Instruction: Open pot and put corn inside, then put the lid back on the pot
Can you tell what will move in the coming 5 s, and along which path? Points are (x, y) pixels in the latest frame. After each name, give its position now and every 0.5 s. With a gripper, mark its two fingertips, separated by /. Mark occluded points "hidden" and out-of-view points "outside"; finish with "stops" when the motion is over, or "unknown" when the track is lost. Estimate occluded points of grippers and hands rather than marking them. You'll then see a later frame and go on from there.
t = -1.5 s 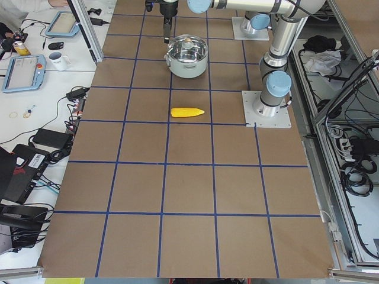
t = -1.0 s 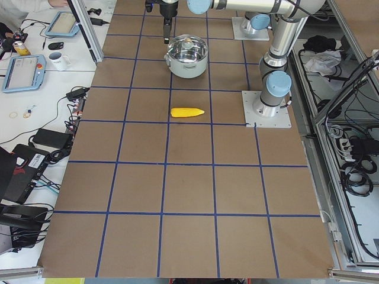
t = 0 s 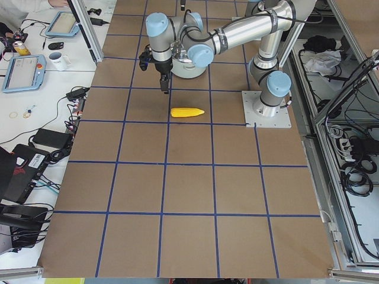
yellow corn cob: (187, 112) (187, 112) (187, 112) (187, 112) (187, 111) (187, 107) (188, 102) (184, 78) (178, 45) (183, 45) (187, 47)
glass pot lid: (188, 47) (188, 47) (188, 47) (188, 47) (186, 42) (182, 29) (177, 16) hidden hidden hidden hidden
robot's left gripper: (167, 91)/(168, 77) (176, 110)/(174, 96) (178, 114)/(174, 101) (180, 115)/(175, 103) (181, 117)/(176, 105) (181, 116)/(177, 107) (182, 107)/(179, 101) (172, 79)/(171, 75) (170, 45)/(169, 41) (178, 37)/(177, 33) (181, 47)/(181, 43)
robot's right gripper: (182, 8)/outside (183, 34)/(184, 25) (185, 44)/(186, 34) (186, 46)/(187, 38) (188, 47)/(188, 41) (186, 43)/(187, 38) (177, 15)/(177, 10) outside stops

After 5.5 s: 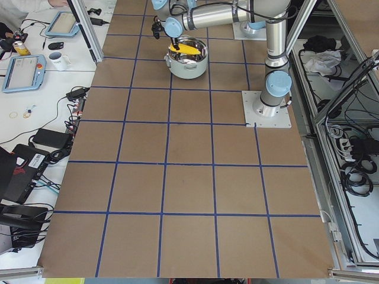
yellow corn cob: (184, 50) (186, 54) (188, 58) stops
glass pot lid: hidden hidden hidden (182, 12) (183, 22) (186, 34) (188, 46) stops
robot's left gripper: (178, 50)/(177, 46) (179, 52)/(177, 42) (178, 49)/(174, 37) (164, 51)/(164, 39) (160, 48)/(163, 37) (154, 46)/(157, 35) (157, 46)/(160, 34) (158, 46)/(161, 35) stops
robot's right gripper: outside outside outside (181, 3)/outside (183, 29)/(184, 24) (185, 42)/(185, 38) (188, 45)/(187, 40) stops

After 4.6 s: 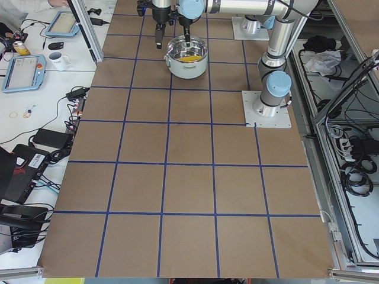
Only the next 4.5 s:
robot's right gripper: (188, 46)/(187, 41) (188, 46)/(187, 41) (186, 45)/(186, 39) (179, 26)/(177, 19) outside outside outside stops

